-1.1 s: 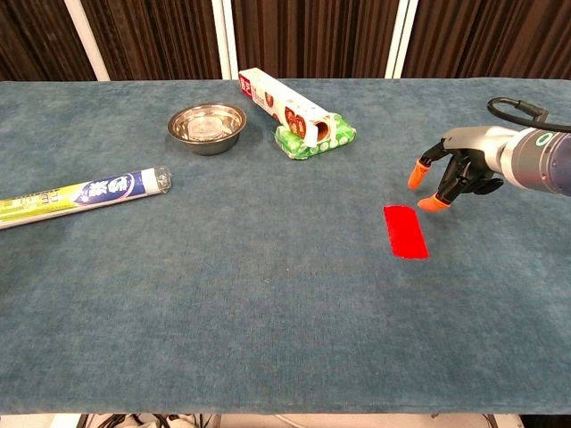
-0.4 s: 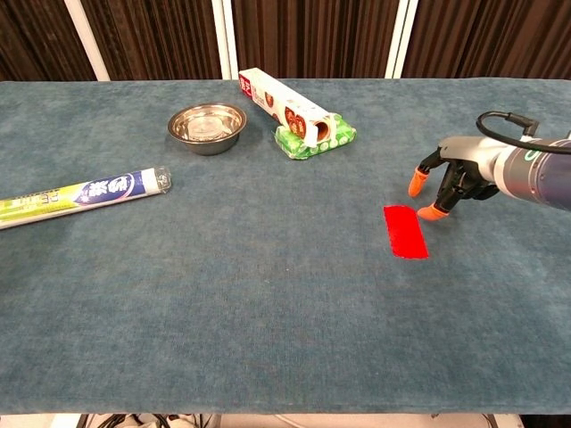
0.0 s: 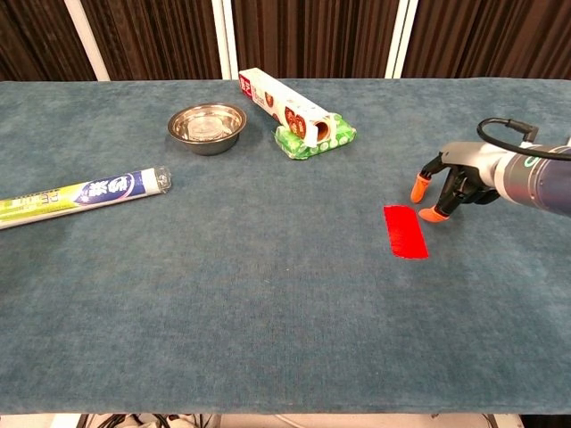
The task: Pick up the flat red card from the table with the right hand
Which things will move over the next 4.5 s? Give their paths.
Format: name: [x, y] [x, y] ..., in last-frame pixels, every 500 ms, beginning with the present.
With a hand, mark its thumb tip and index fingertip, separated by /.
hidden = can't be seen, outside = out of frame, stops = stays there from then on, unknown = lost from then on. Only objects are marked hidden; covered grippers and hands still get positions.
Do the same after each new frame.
flat red card: [406, 232] [406, 232] [406, 232] [406, 232] [406, 232] [406, 232] [406, 232] [406, 230] [405, 229] [418, 167]
right hand: [422, 213]/[415, 201] [418, 218]/[410, 205] [410, 217]/[403, 204] [406, 218]/[401, 210] [405, 210]/[403, 204] [405, 210]/[406, 204] [402, 215]/[407, 210] [406, 210]/[410, 206] [401, 211]/[405, 206] [433, 142]/[436, 136]

